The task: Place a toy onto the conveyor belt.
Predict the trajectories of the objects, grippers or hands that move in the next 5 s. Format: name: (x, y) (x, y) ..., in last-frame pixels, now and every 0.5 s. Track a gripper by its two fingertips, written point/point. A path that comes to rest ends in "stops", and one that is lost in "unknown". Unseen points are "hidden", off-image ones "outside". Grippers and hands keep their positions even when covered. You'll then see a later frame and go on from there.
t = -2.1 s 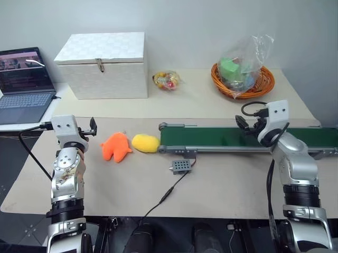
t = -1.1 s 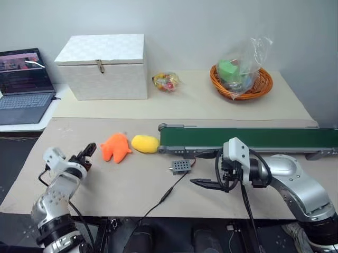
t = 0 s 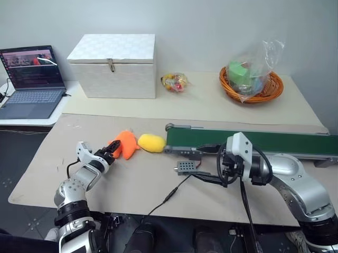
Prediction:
orange plush toy: (125, 144) (121, 142) (115, 140) (111, 139) (111, 137) (118, 131) stops
left gripper: (118, 147)/(119, 141) (115, 138)/(120, 133) (109, 124)/(118, 121) (102, 126)/(110, 122) (112, 144)/(113, 141) (123, 134)/(126, 131) (121, 135)/(123, 132) (118, 135)/(120, 133) (117, 134)/(118, 130) (118, 133)/(119, 128) (119, 132)/(120, 127)
right gripper: (190, 173)/(196, 149) (190, 172)/(197, 149) (191, 171)/(199, 149) (192, 171)/(200, 149) (193, 172)/(201, 151) (193, 172)/(200, 150) (193, 170)/(201, 150) stops

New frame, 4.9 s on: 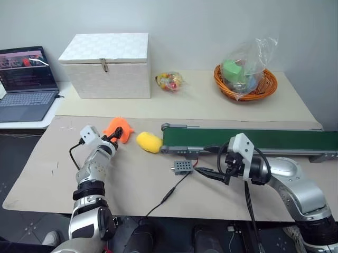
orange plush toy: (118, 130) (120, 128) (123, 129) (121, 129) (121, 129) (121, 129) (122, 129) (126, 128) (127, 128) (126, 128) (139, 128)
left gripper: (119, 132)/(120, 127) (117, 132)/(117, 128) (108, 74)/(124, 80) (107, 126)/(108, 121) (115, 133)/(114, 129) (116, 133)/(116, 128) (119, 133)/(121, 128) (129, 132)/(133, 127) (132, 131)/(135, 127) (131, 134)/(131, 128) (143, 135)/(140, 131)
right gripper: (194, 168)/(203, 149) (195, 167)/(205, 148) (195, 167)/(205, 148) (196, 167)/(206, 149) (199, 168)/(210, 149) (200, 167)/(211, 148) (201, 166)/(212, 147) stops

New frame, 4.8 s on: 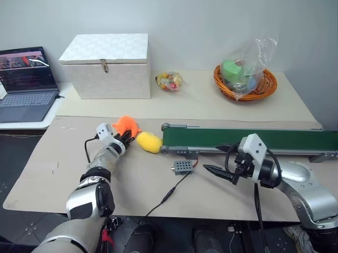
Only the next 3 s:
orange plush toy: (126, 128) (157, 129) (171, 125) (189, 127) (207, 127) (233, 127) (251, 128)
left gripper: (134, 138)/(130, 130) (157, 130)/(156, 132) (167, 121)/(166, 130) (170, 114)/(165, 125) (159, 118)/(159, 131) (154, 121)/(158, 135) (157, 122)/(161, 135)

